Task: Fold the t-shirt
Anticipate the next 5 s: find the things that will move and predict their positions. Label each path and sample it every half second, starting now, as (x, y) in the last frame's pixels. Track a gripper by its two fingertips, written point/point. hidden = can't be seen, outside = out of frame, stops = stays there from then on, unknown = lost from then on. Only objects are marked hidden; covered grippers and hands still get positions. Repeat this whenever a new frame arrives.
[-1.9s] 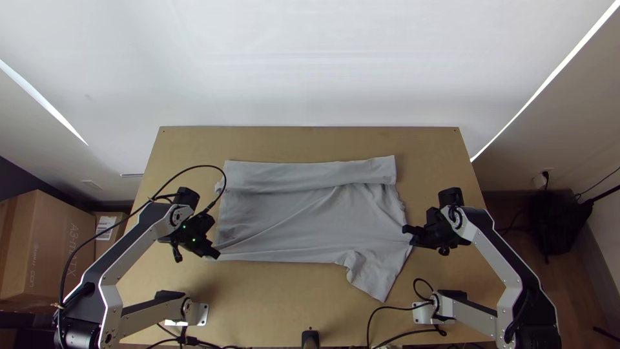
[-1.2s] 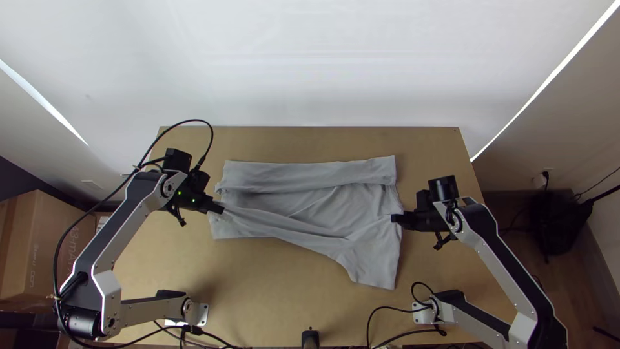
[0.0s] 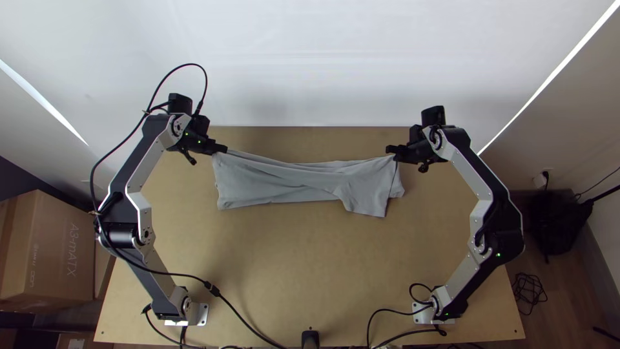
grey t-shirt: (310, 182) (312, 182) (312, 182) (312, 182) (312, 182) (312, 182) (283, 185) (247, 188) (279, 185) (287, 184) (292, 185)
robot's left gripper: (207, 150)/(230, 155) (218, 146)/(239, 151) (205, 165)/(222, 164) (208, 182)/(222, 179) (221, 185)/(235, 182) (235, 182)/(251, 181) (199, 189)/(216, 185) (171, 181)/(189, 177) (246, 167)/(266, 170) (284, 161)/(304, 165) (308, 169)/(329, 175)
robot's right gripper: (382, 156)/(405, 159) (381, 153)/(403, 158) (390, 133)/(407, 146) (401, 122)/(410, 142) (410, 118)/(419, 138) (413, 116)/(421, 137) (412, 121)/(421, 142) (411, 131)/(420, 151) (416, 130)/(425, 150) (416, 139)/(425, 159) (417, 140)/(426, 159)

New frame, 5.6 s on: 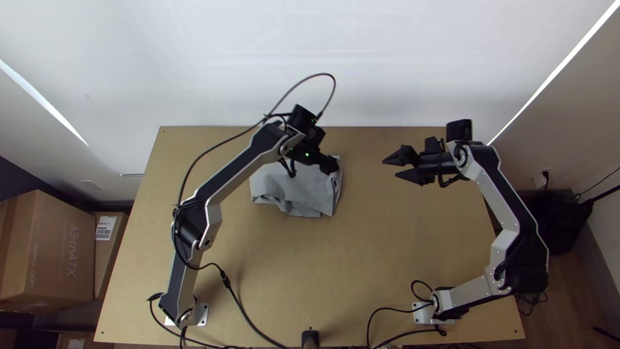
grey t-shirt: (297, 185) (297, 185) (297, 185) (296, 185) (300, 184) (334, 172) (401, 160) (419, 162) (438, 164) stops
robot's left gripper: (324, 164)/(343, 175) (253, 113)/(278, 120) (173, 104)/(206, 109) (149, 148)/(183, 149) (149, 183)/(179, 178) (155, 188)/(183, 182) (162, 189)/(188, 183) (167, 190)/(192, 184) (166, 189)/(192, 182) (147, 178)/(177, 173) (139, 188)/(172, 186)
robot's right gripper: (380, 160)/(395, 174) (342, 183)/(358, 190) (324, 177)/(340, 182) (315, 174)/(332, 180) (313, 179)/(330, 185) (357, 161)/(371, 172) (428, 159)/(437, 175) (459, 164)/(467, 182) (490, 146)/(507, 162) (522, 129)/(555, 140) (517, 159)/(558, 170)

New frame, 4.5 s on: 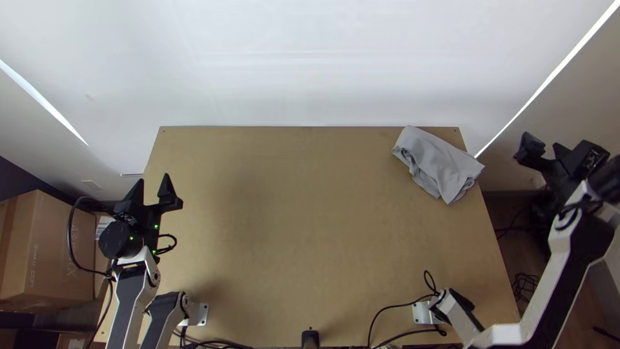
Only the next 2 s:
robot's left gripper: (147, 178)/(177, 173) (139, 188)/(172, 186) (140, 200)/(175, 201) (169, 211)/(197, 210) (170, 212)/(198, 211)
robot's right gripper: (522, 129)/(555, 140) (517, 159)/(558, 170) (485, 199)/(522, 210) (459, 209)/(487, 220) (459, 209)/(487, 220)

